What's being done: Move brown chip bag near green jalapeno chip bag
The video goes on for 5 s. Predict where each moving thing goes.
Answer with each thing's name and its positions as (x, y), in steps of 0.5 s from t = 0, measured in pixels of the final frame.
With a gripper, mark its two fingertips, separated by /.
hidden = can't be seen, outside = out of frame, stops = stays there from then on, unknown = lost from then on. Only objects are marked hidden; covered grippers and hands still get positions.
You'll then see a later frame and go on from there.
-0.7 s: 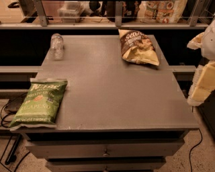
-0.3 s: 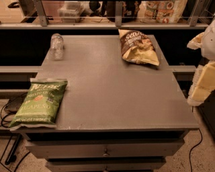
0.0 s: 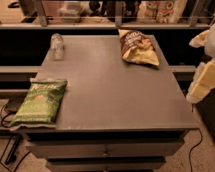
brown chip bag: (138, 48) (138, 48) (138, 48) (138, 48) (138, 48) (138, 48) (138, 48) (137, 46) (135, 44) (133, 42) (127, 42)
robot gripper: (190, 100)/(190, 44) (180, 86)/(193, 39) (172, 73)/(192, 35) (164, 61)/(190, 32) (156, 58)/(182, 32) (146, 59)/(171, 35) (137, 59)/(160, 38) (135, 56)/(153, 39) (133, 52)/(146, 40) (129, 48)/(138, 39) (122, 46)/(131, 38)

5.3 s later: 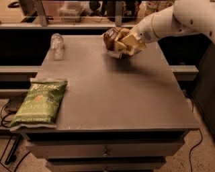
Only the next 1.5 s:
brown chip bag: (123, 43) (113, 52) (100, 63) (85, 75)
robot gripper: (118, 45)/(126, 38) (107, 56)/(115, 47) (94, 69)/(103, 58) (81, 84)/(89, 71)

